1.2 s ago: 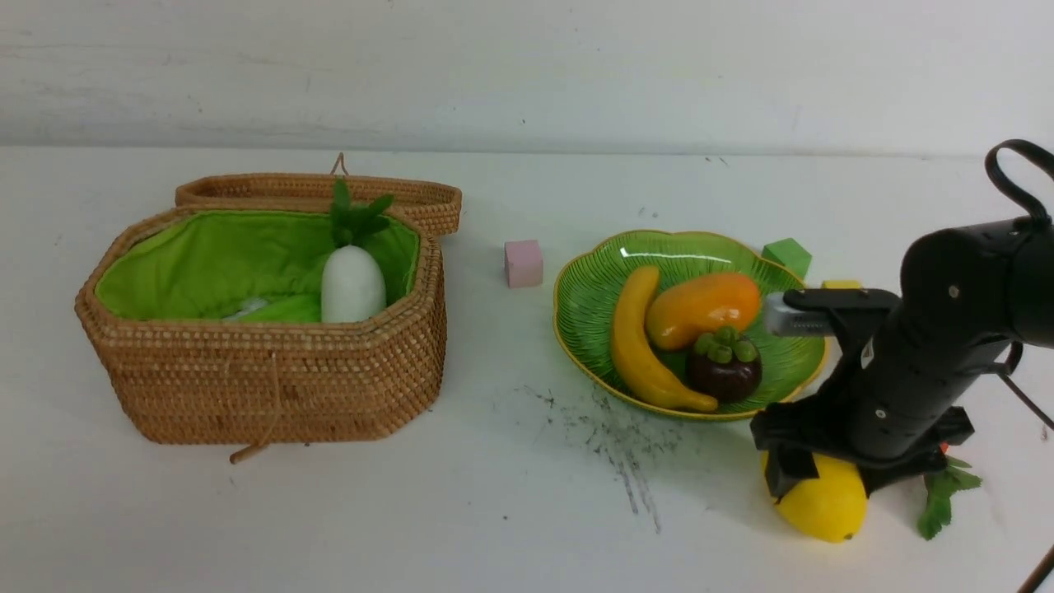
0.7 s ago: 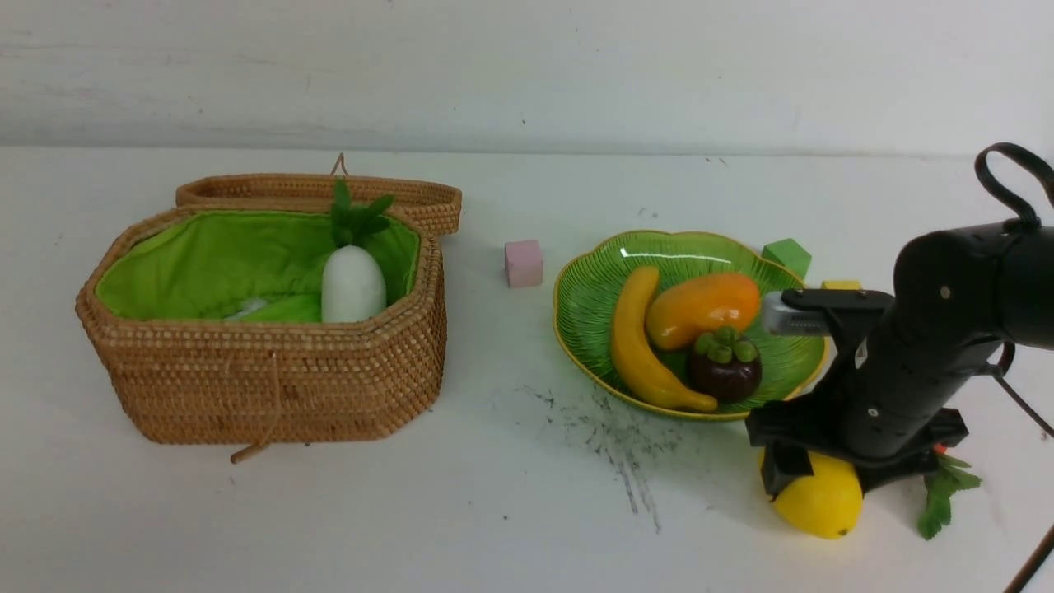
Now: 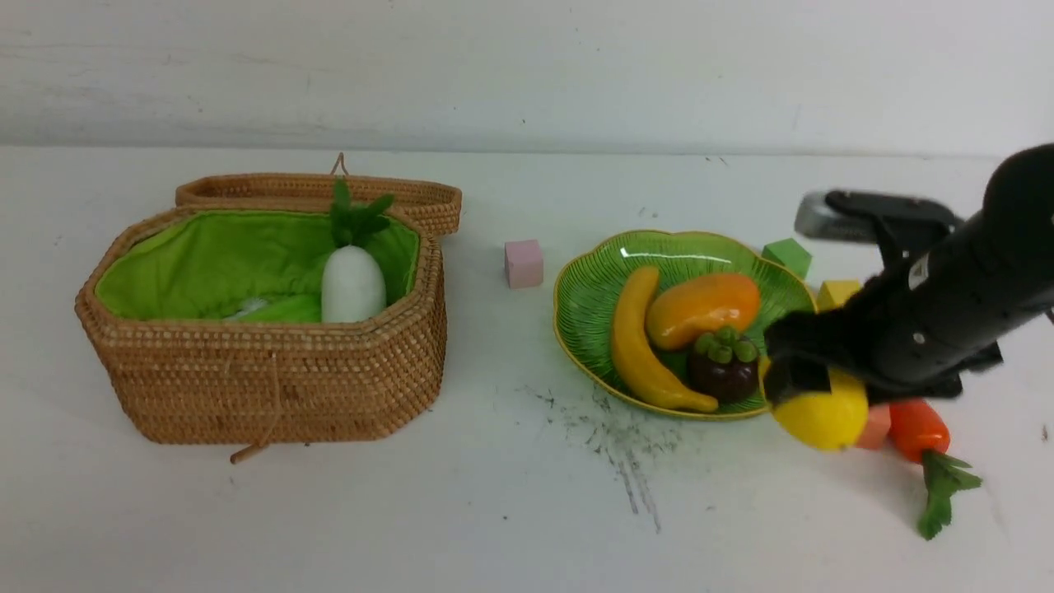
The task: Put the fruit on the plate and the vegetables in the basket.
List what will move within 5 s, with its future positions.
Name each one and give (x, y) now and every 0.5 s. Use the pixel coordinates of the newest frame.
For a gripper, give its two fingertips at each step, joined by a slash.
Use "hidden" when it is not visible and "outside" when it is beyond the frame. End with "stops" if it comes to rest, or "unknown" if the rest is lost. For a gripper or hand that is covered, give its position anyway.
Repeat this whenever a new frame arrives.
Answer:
yellow lemon: (817, 404) (706, 305) (629, 319) (595, 294) (603, 286) (610, 277) stops
orange carrot with green leaves: (914, 423) (914, 423) (914, 423) (915, 423) (919, 423) (924, 423) (816, 318) (692, 197) (421, 120) (276, 237) (275, 301)
robot's left gripper: outside outside outside outside outside outside outside (113, 575)/(118, 580) (18, 382)/(24, 385) outside outside/(1, 366)
robot's right gripper: (770, 398)/(849, 400) (682, 292)/(749, 287) (684, 265)/(755, 259) (856, 264)/(876, 261) (936, 388)/(998, 394) (890, 412)/(946, 418) (882, 421)/(929, 427) (852, 279)/(901, 284) (331, 99)/(385, 85) (194, 162)/(273, 124) (399, 93)/(429, 85)

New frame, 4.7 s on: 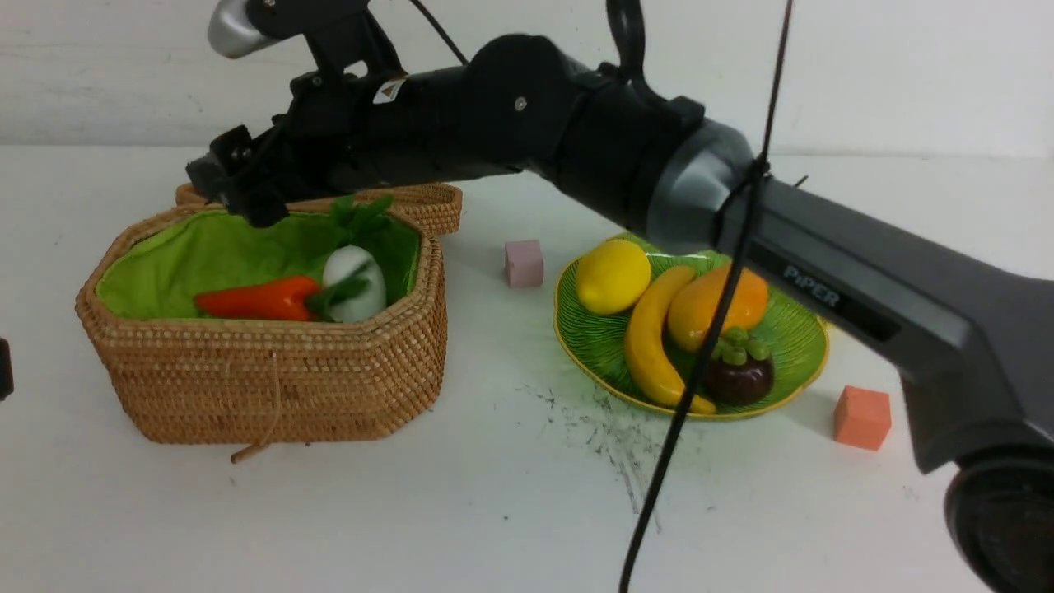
robot's left gripper: outside (5, 374)/(12, 376) (34, 491)/(40, 495) outside outside outside outside outside outside outside outside
robot's right gripper: (200, 168)/(281, 125) (542, 58)/(543, 58) (964, 285)/(967, 284) outside outside outside outside stops

